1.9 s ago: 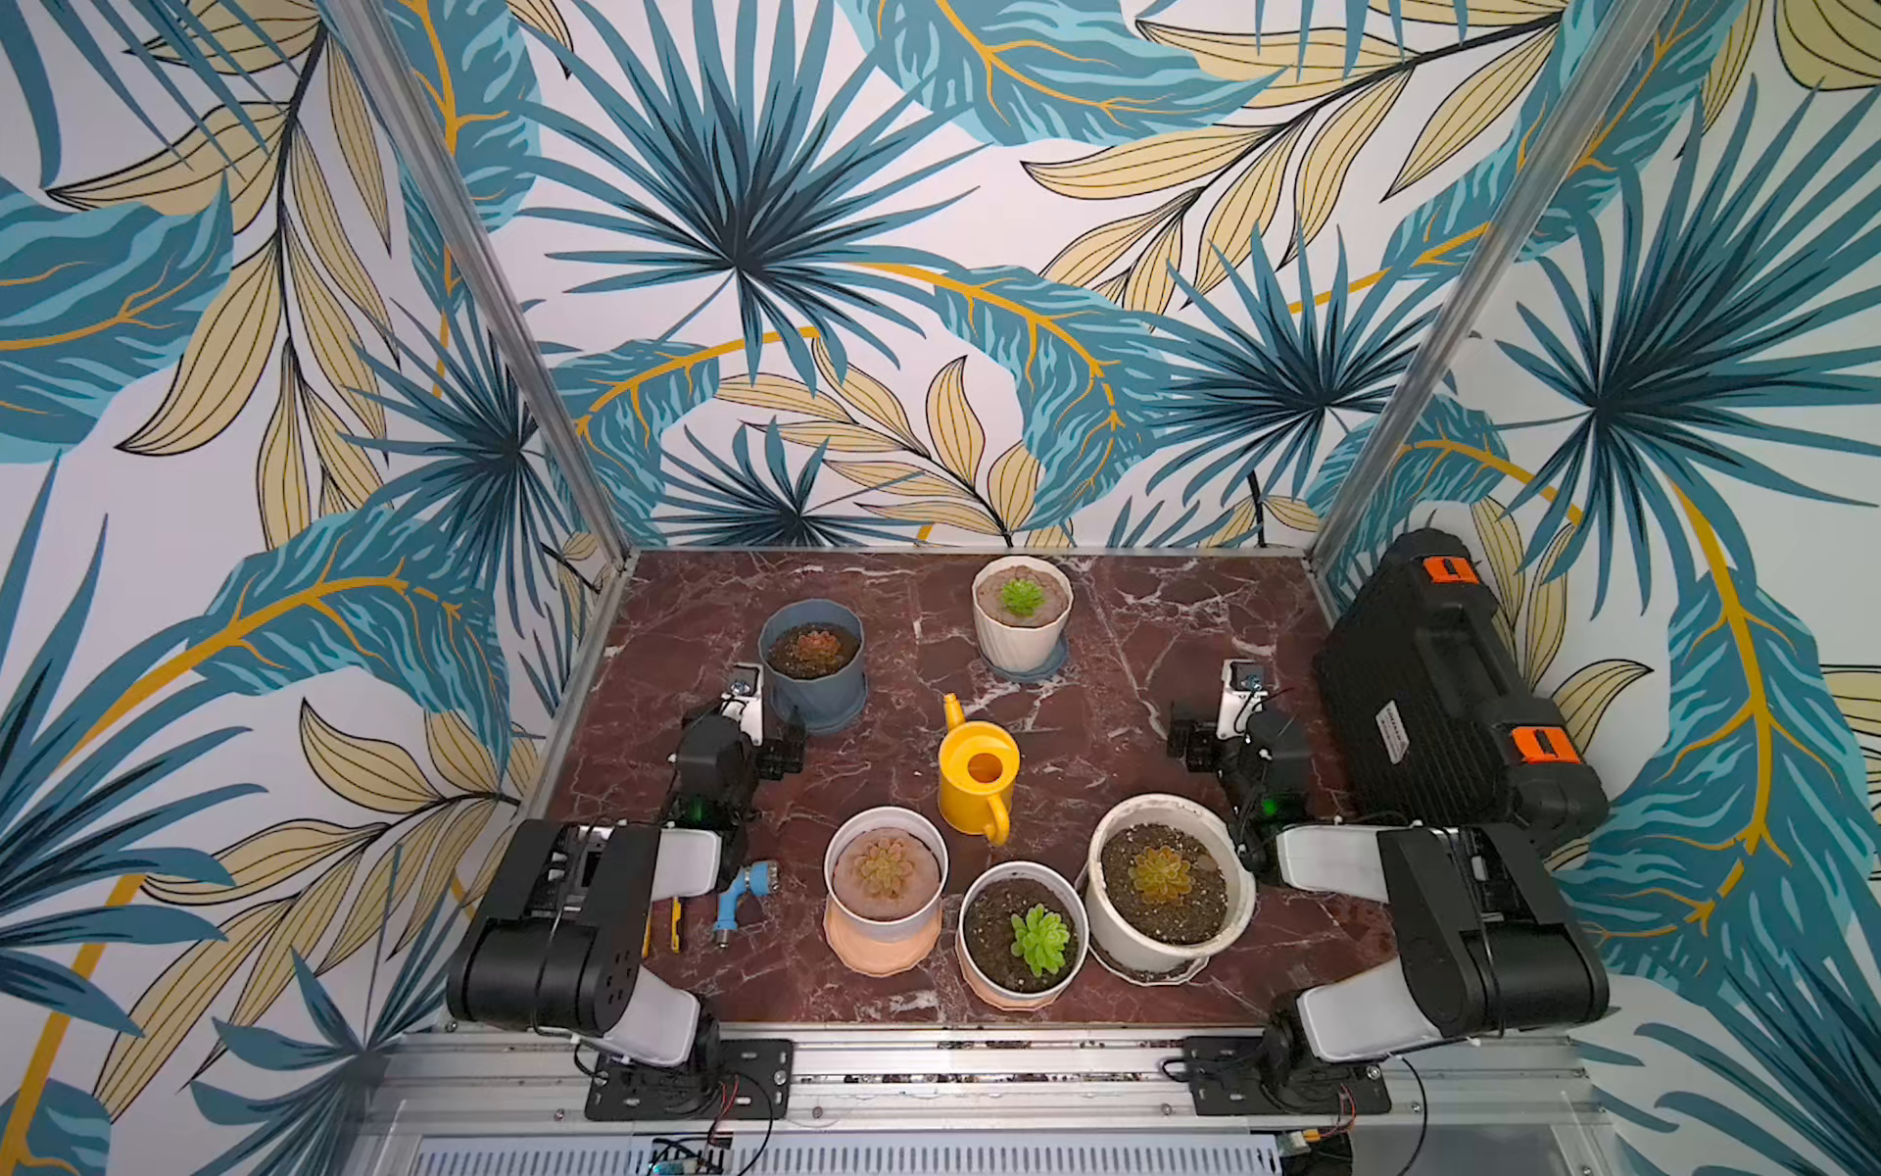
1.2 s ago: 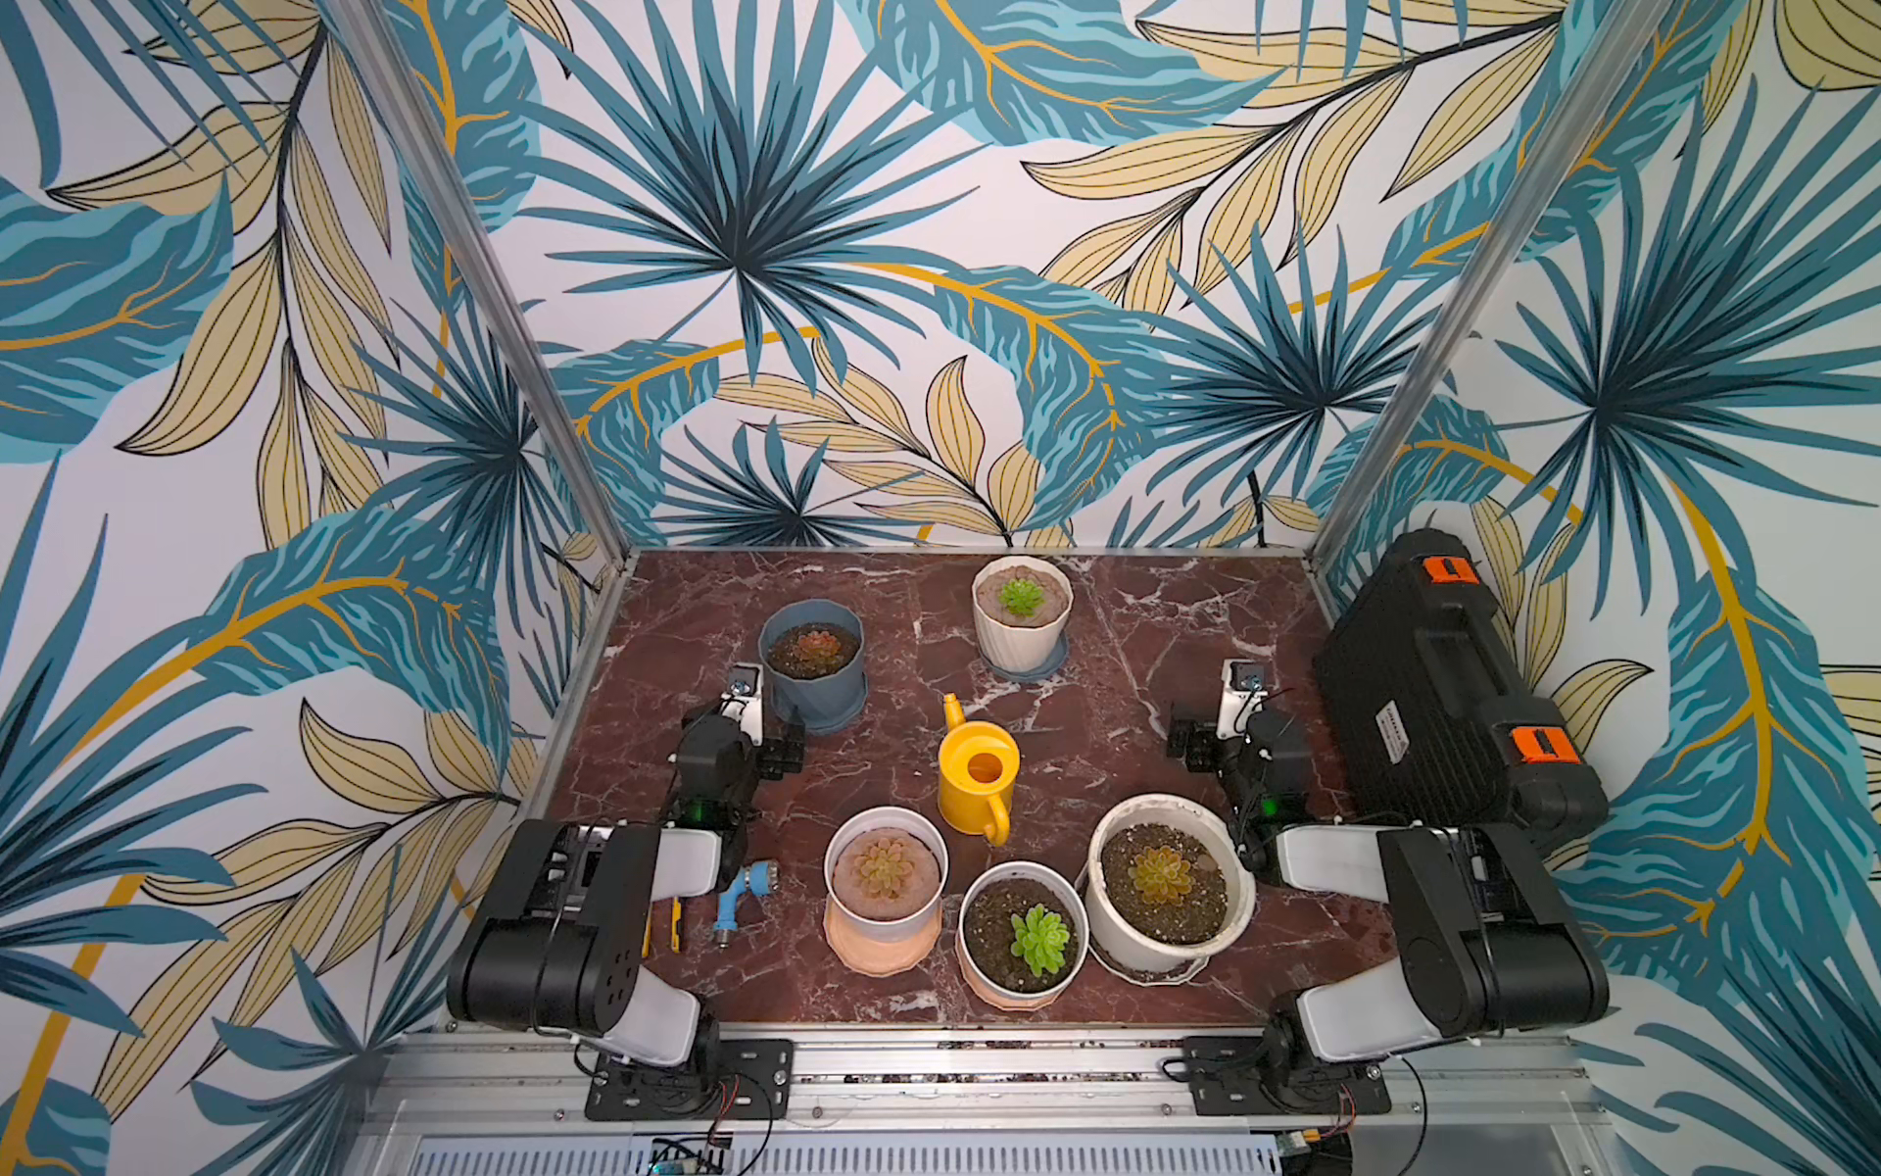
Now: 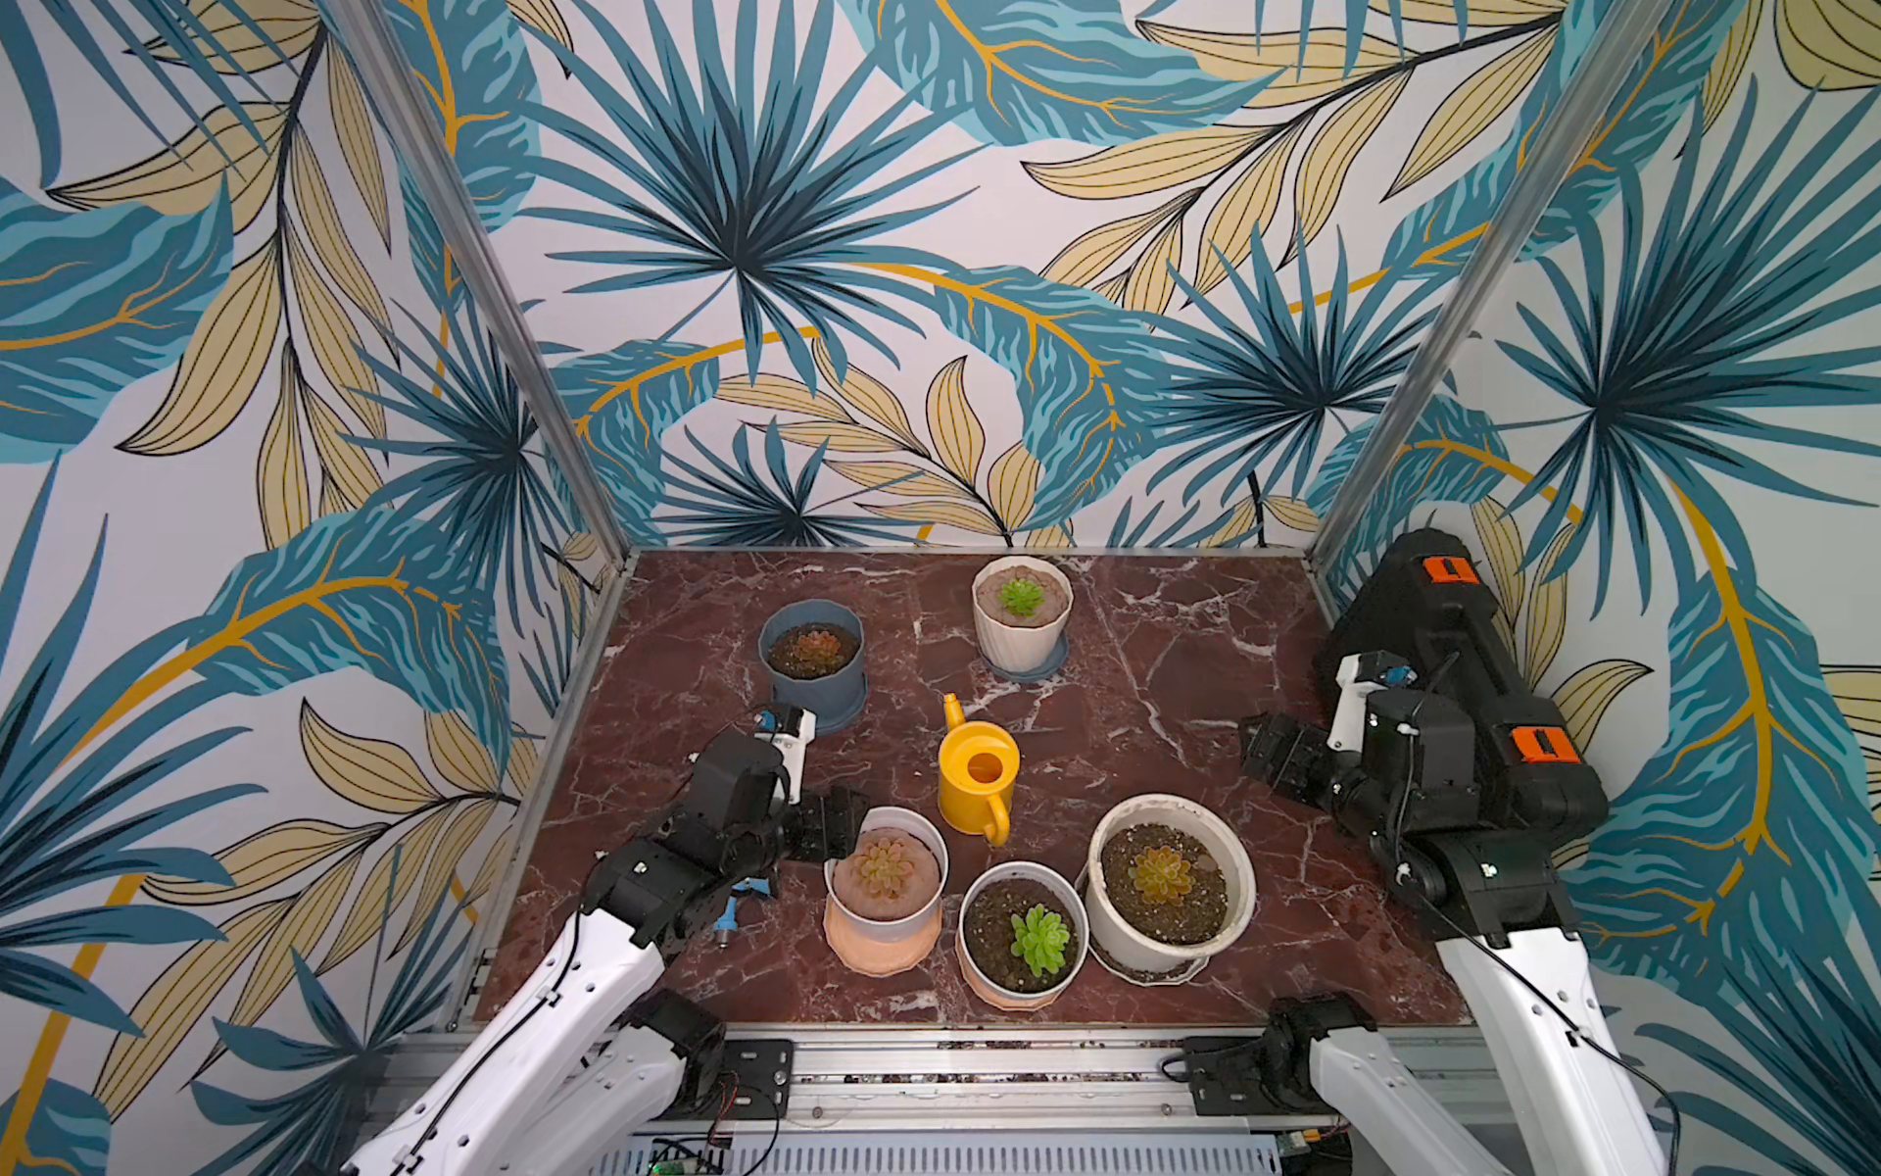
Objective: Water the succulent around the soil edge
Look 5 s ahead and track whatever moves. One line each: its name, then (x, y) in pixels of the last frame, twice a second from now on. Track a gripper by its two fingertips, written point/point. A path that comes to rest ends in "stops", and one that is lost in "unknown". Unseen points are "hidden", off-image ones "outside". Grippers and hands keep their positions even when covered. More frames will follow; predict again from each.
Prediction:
white pot with pinkish succulent: (885, 891) (885, 891) (885, 891) (875, 836) (871, 783) (872, 754) stops
large white pot with yellowish succulent: (1167, 888) (1167, 888) (1167, 888) (1167, 888) (1167, 888) (1168, 887) (1157, 842) (1155, 753) (1164, 700) stops
white pot with big green succulent: (1020, 935) (1020, 935) (1020, 935) (1020, 935) (1020, 935) (1020, 935) (1020, 935) (1020, 935) (1020, 935) (1025, 926) (1058, 879)
robot's left gripper: (809, 797)/(865, 799) (821, 806)/(850, 809) (832, 827)/(868, 832) (833, 826)/(836, 826) (808, 739)/(811, 739) (821, 729)/(850, 730) (838, 732)/(876, 738) (891, 768)/(927, 780) (952, 828)/(985, 854) (978, 862)/(991, 875) (1030, 813)/(1033, 815)
robot's right gripper: (1243, 723)/(1317, 751) (1239, 781)/(1315, 806) (1235, 796)/(1311, 819) (1235, 800)/(1312, 822) (1224, 790)/(1294, 815) (1217, 848)/(1270, 866) (1228, 820)/(1242, 825) (1238, 742)/(1249, 747) (1226, 686)/(1243, 694) (1216, 697)/(1250, 710) (1242, 723)/(1285, 741)

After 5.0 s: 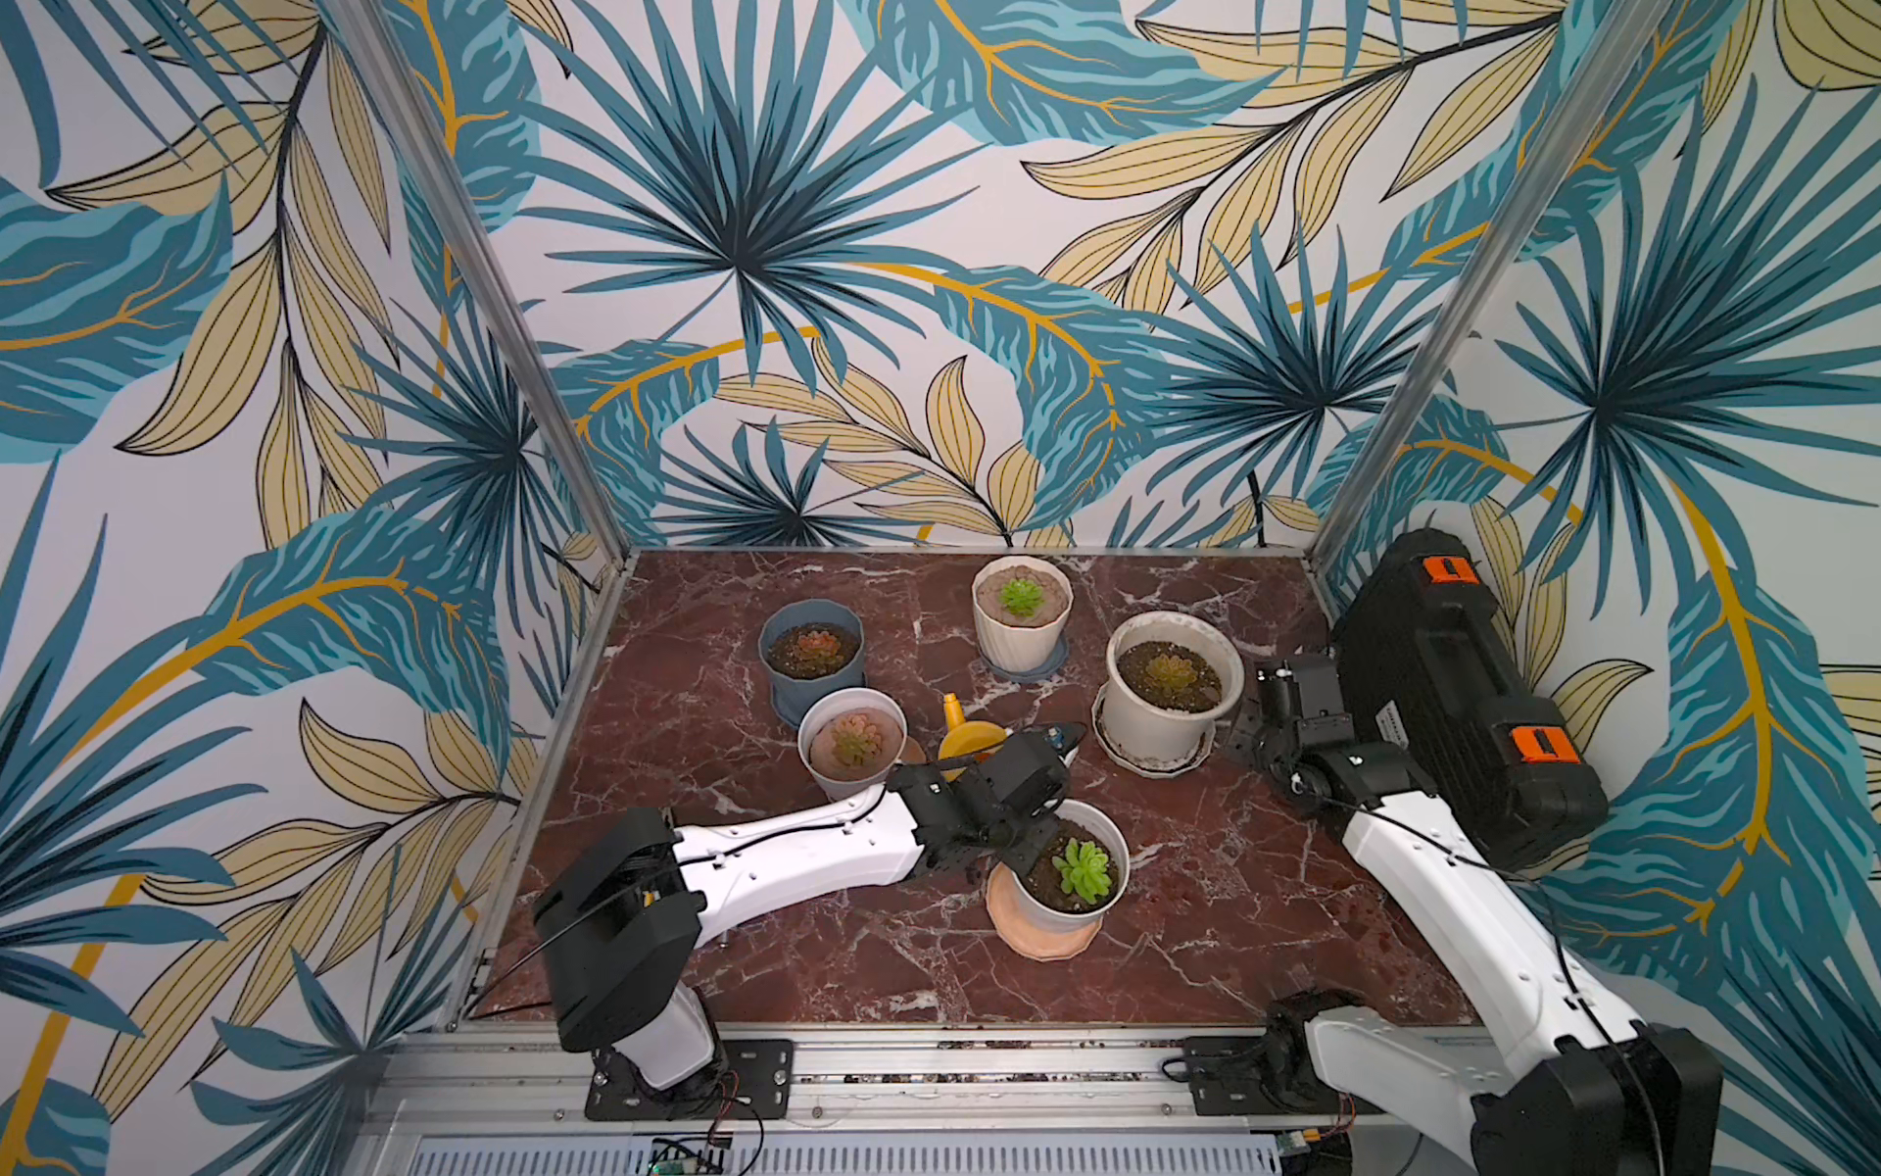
large white pot with yellowish succulent: (1170, 694) (1170, 694) (1170, 694) (1170, 694) (1166, 694) (1155, 690) (1138, 679) (1116, 669) stops
white pot with big green succulent: (1058, 879) (1123, 806) (1061, 756) stops
blue pot with reddish succulent: (814, 667) (814, 667) (814, 667) (814, 667) (814, 667) (812, 667) (818, 665) (876, 657) (895, 656) stops
robot's left gripper: (1030, 813)/(1033, 815) (1089, 746)/(1092, 747) (1026, 702)/(1028, 704) (994, 674)/(1023, 688) (791, 616)/(836, 615) (718, 652)/(755, 641) (761, 655)/(784, 649) (836, 630)/(858, 626) (849, 630)/(883, 624) (779, 623)/(845, 613) (756, 706)/(831, 715)
robot's right gripper: (1242, 723)/(1285, 741) (1241, 719)/(1285, 739) (1231, 718)/(1278, 740) (1212, 695)/(1266, 717) (1194, 680)/(1244, 697) (1176, 679)/(1221, 695) (1152, 663)/(1193, 680) (1129, 652)/(1170, 667) (1127, 652)/(1176, 667) (1131, 678)/(1193, 681) (1002, 842)/(1049, 811)

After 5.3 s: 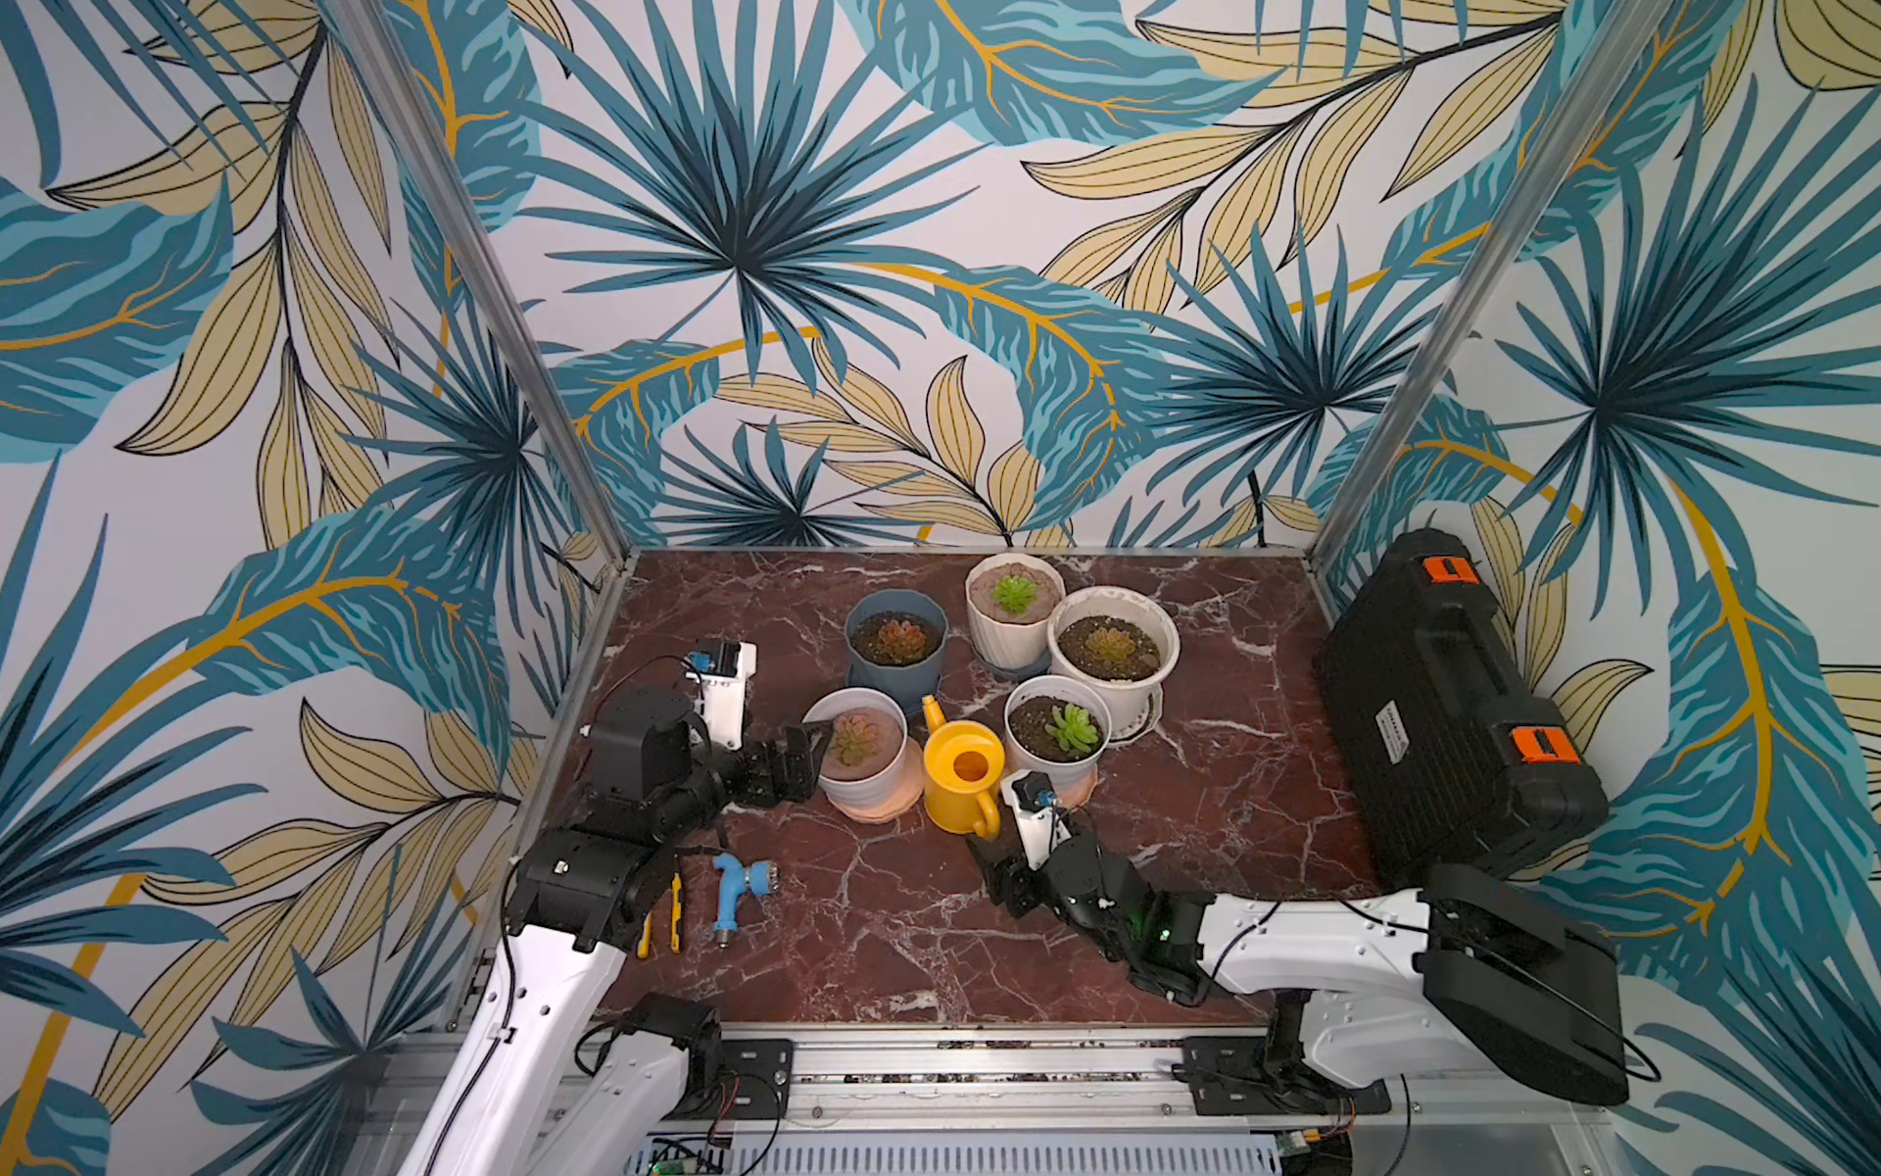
yellow watering can: (964, 773) (964, 773) (962, 764) (977, 740) (989, 740) (971, 781) (981, 776) (996, 770) (1032, 745) (1147, 668) (1168, 675)
robot's left gripper: (752, 717)/(828, 727) (748, 722)/(825, 733) (749, 724)/(825, 734) (749, 725)/(825, 735) (772, 687)/(840, 684) (859, 681)/(928, 684) (879, 676)/(950, 685) (884, 674)/(954, 682) (810, 667)/(892, 680) (763, 693)/(849, 726) (755, 747)/(836, 792)
robot's right gripper: (969, 838)/(1014, 811) (965, 831)/(1008, 812) (955, 826)/(989, 809) (983, 787)/(992, 783) (1029, 778)/(1038, 768) (1009, 825)/(1015, 813) (1035, 810)/(1043, 799) (1050, 788)/(1059, 777) (1069, 784)/(1078, 773) (1184, 696)/(1196, 690) (1213, 692)/(1224, 685)

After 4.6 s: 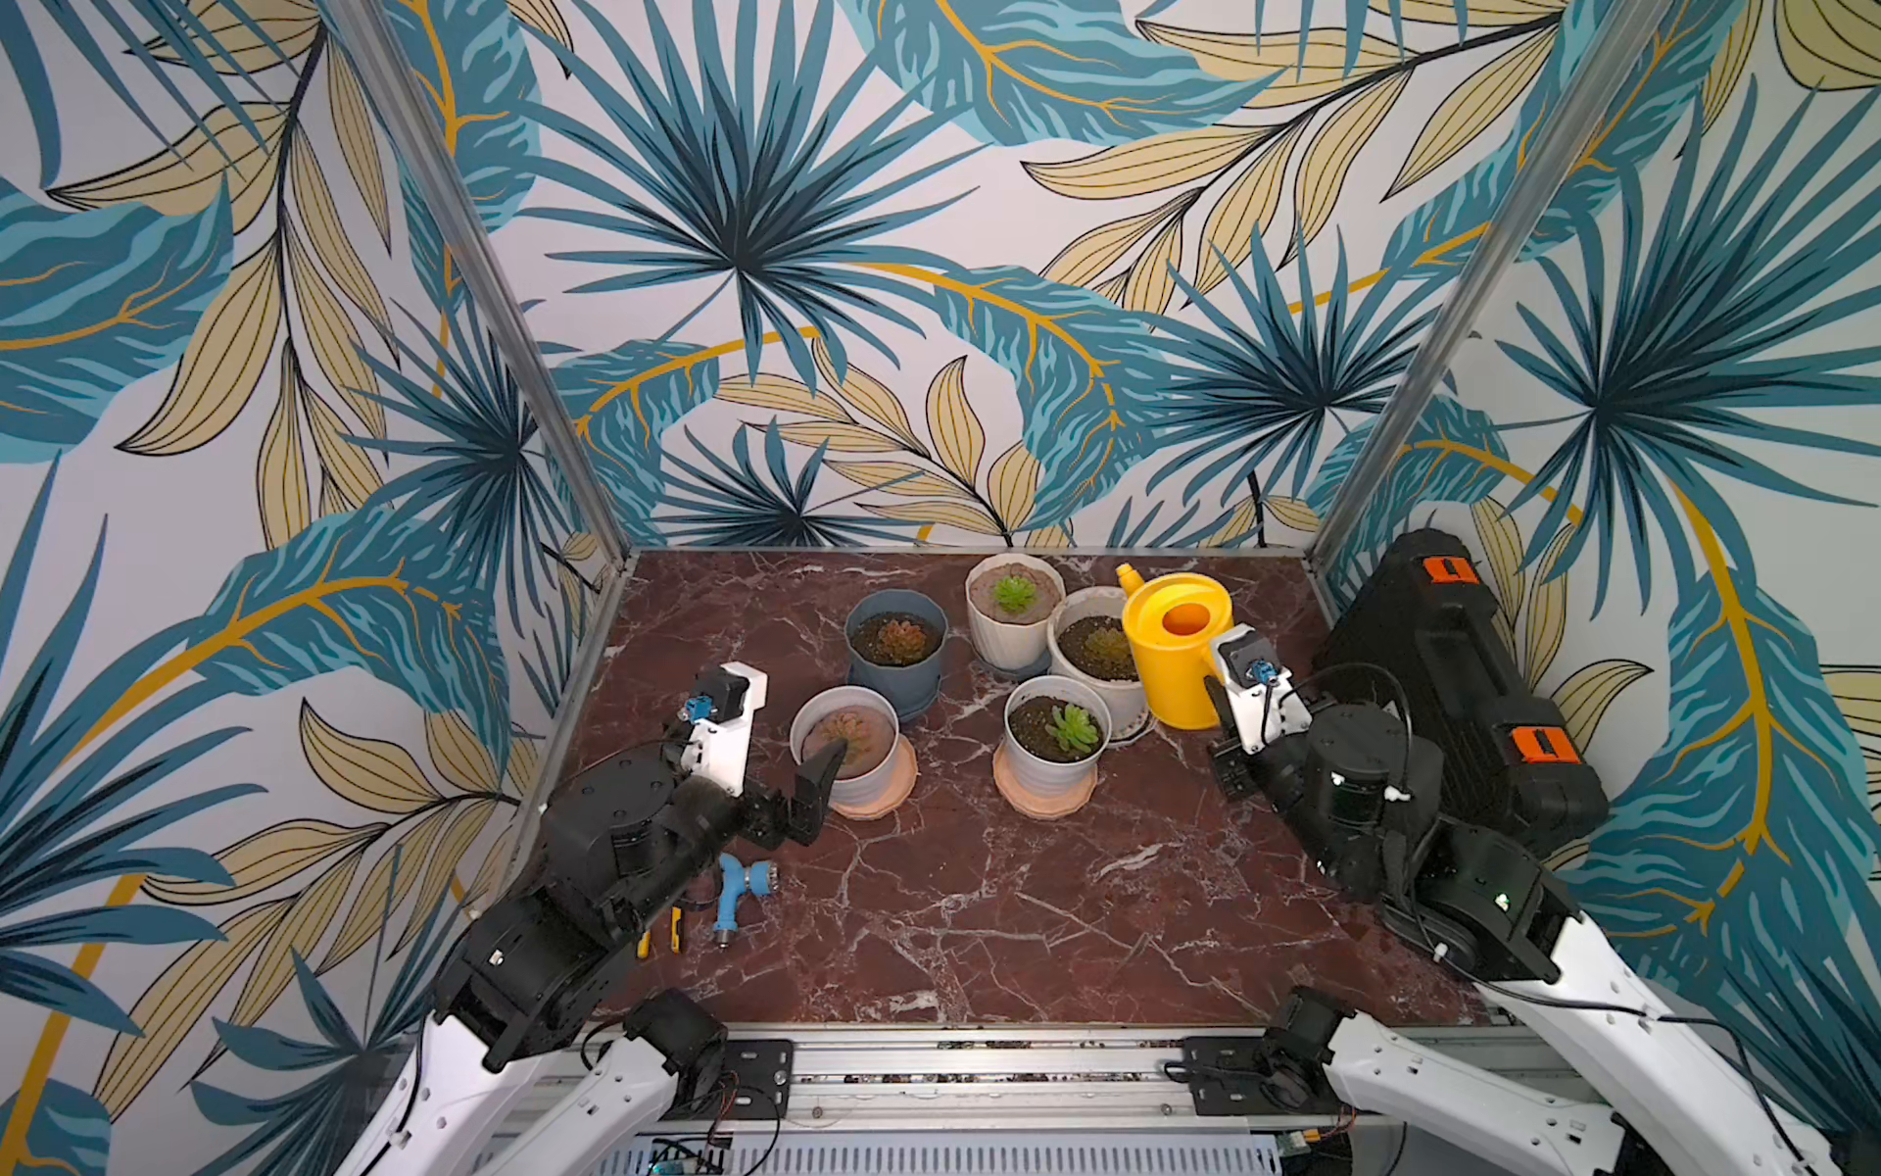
yellow watering can: (1179, 647) (1165, 683) (1147, 693) (1138, 691) (1129, 678) (1119, 660) (1113, 642) (1110, 634) (1108, 626) stops
robot's left gripper: (759, 706)/(844, 743) (754, 748)/(835, 794) stops
robot's right gripper: (1209, 681)/(1222, 675) (1204, 695)/(1215, 688) (1178, 697)/(1188, 689) (1165, 689)/(1174, 681) (1151, 680)/(1160, 672) (1132, 652)/(1141, 644) (1123, 639)/(1131, 631) (1127, 629)/(1136, 621) stops

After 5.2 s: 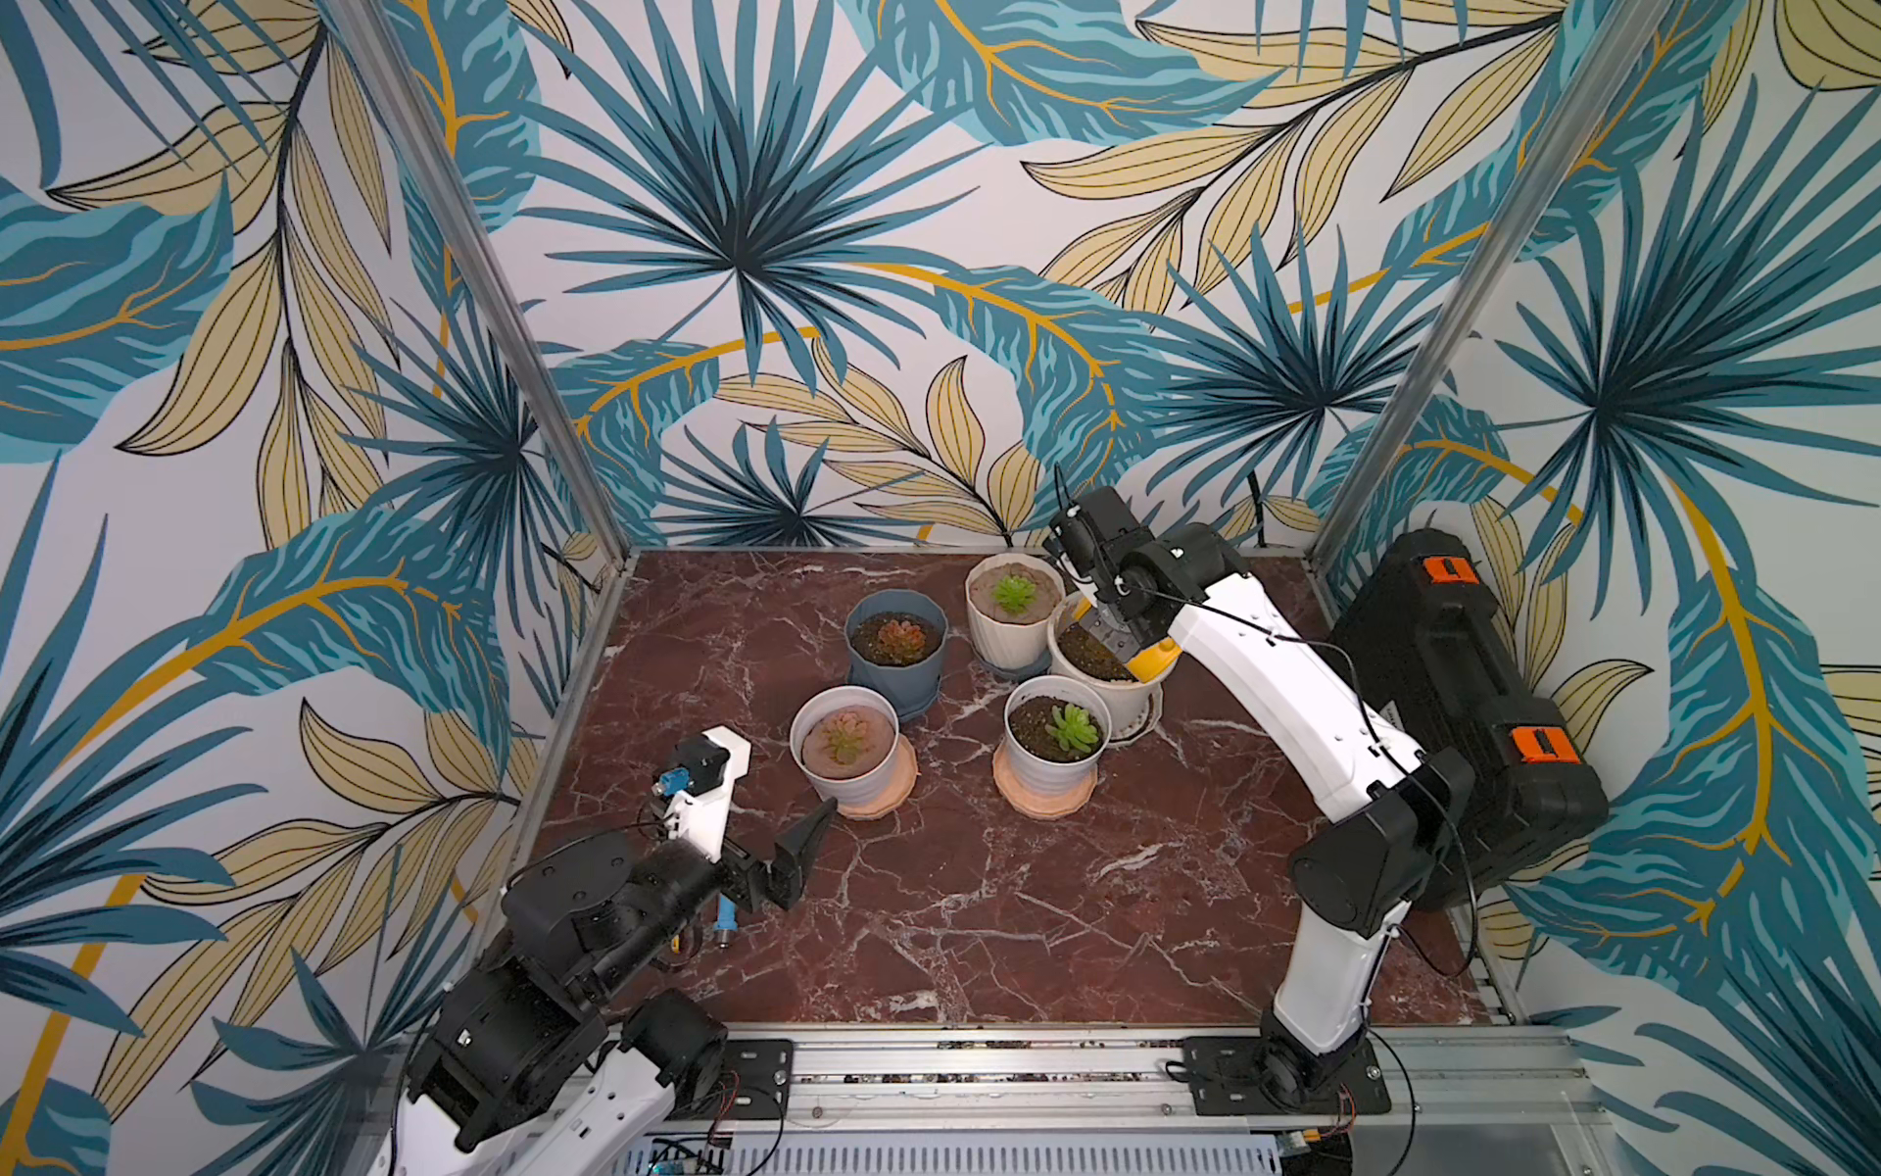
yellow watering can: (1117, 617) (1137, 620) (1149, 629) (1171, 643) (1177, 657) (1184, 679) (1187, 685) (1187, 700) (1172, 698) (1145, 687) (1137, 682)
robot's right gripper: (1135, 615)/(1143, 606) (1152, 615)/(1160, 607) (1162, 623)/(1170, 615) (1182, 639)/(1191, 631) (1185, 642)/(1194, 635) (1202, 669)/(1212, 662) (1201, 674)/(1211, 667) (1198, 692)/(1208, 685) (1185, 691)/(1195, 684) (1158, 677)/(1167, 671) (1151, 682)/(1162, 676)

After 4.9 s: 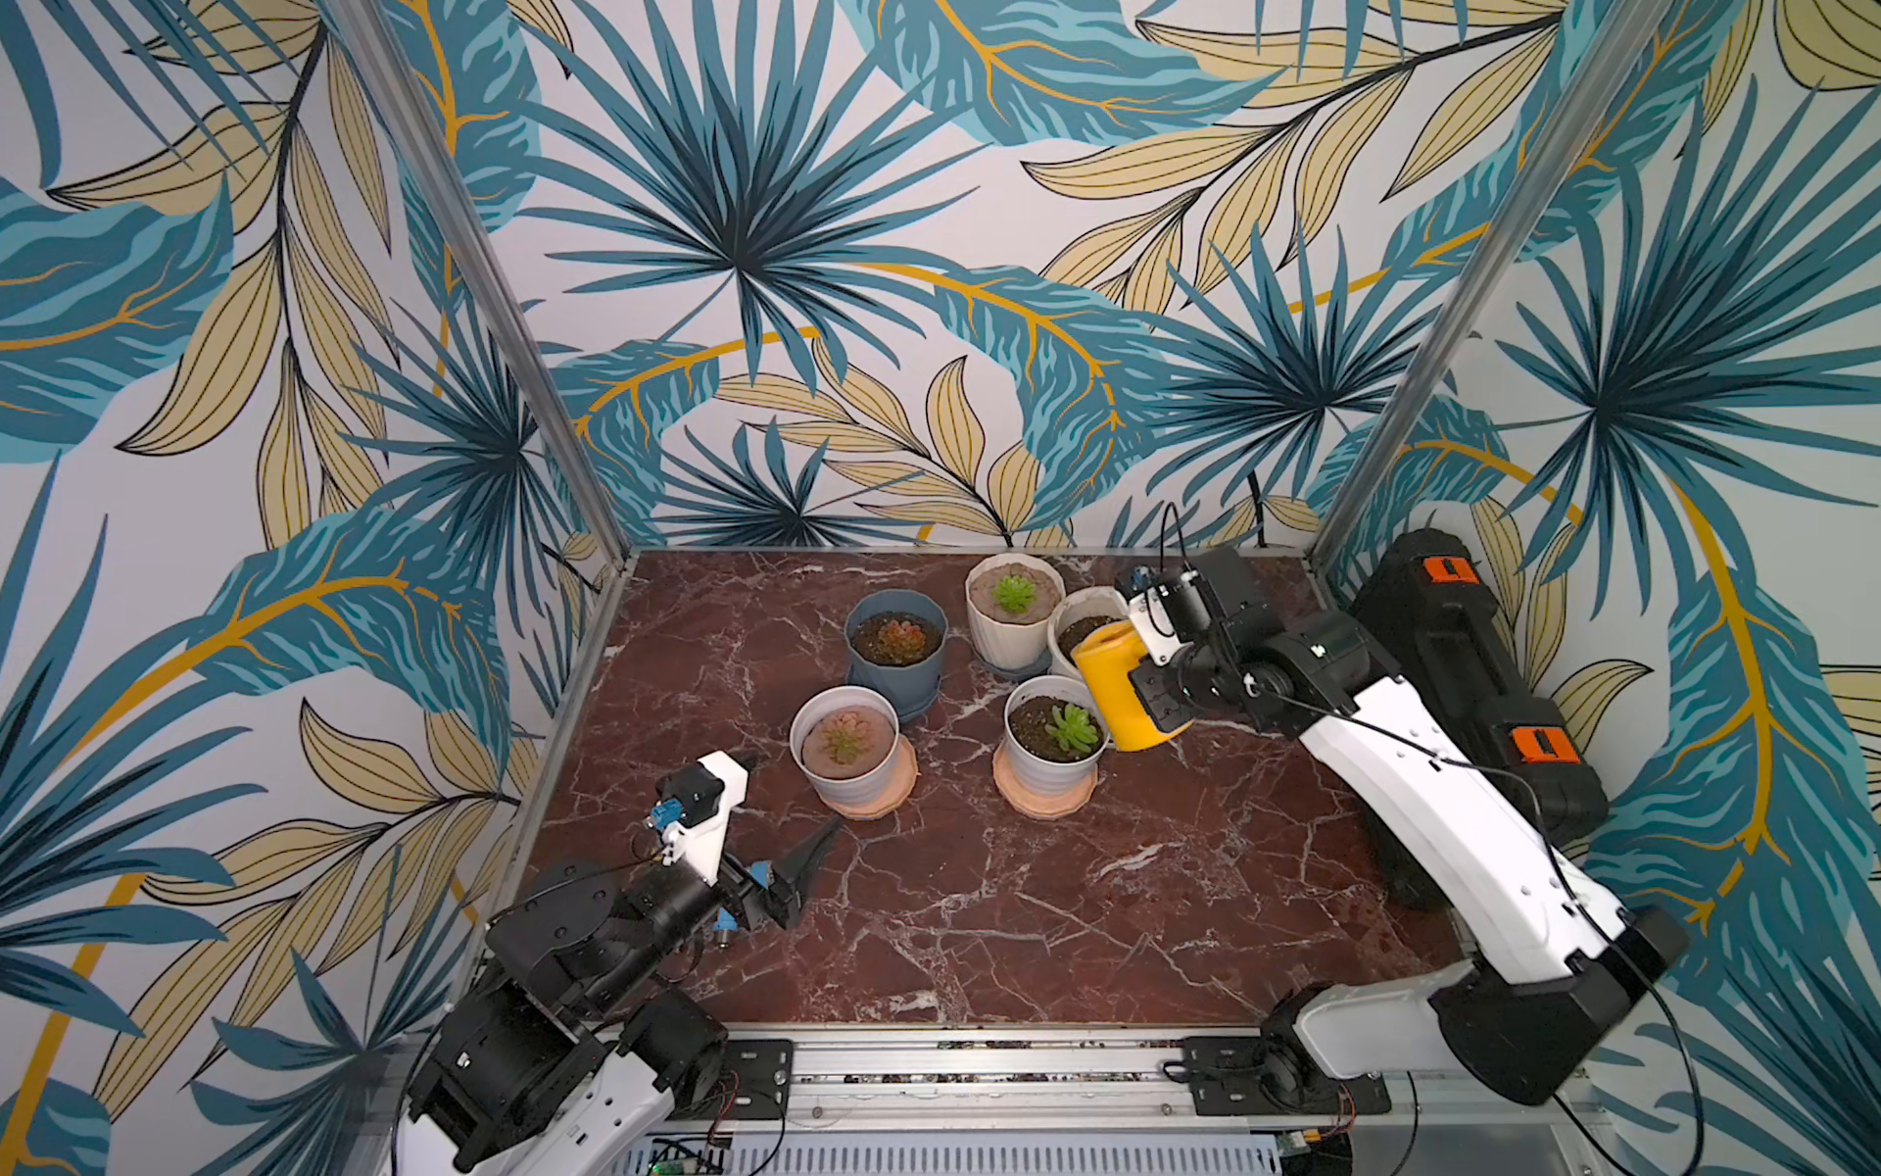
yellow watering can: (1134, 682) (1154, 684) (1164, 709) (1138, 754) (1123, 764) (1117, 764) (1110, 763) (1098, 736) (1094, 730) (1091, 719) (1095, 713)
robot's right gripper: (1150, 679)/(1160, 673) (1180, 697)/(1191, 692) (1200, 738)/(1211, 733) (1177, 775)/(1186, 768) (1157, 766)/(1167, 759) (1146, 762)/(1154, 756) (1137, 758)/(1146, 751) (1126, 724)/(1134, 717) (1110, 724)/(1119, 717) (1108, 705)/(1117, 698) (1107, 705)/(1115, 697)

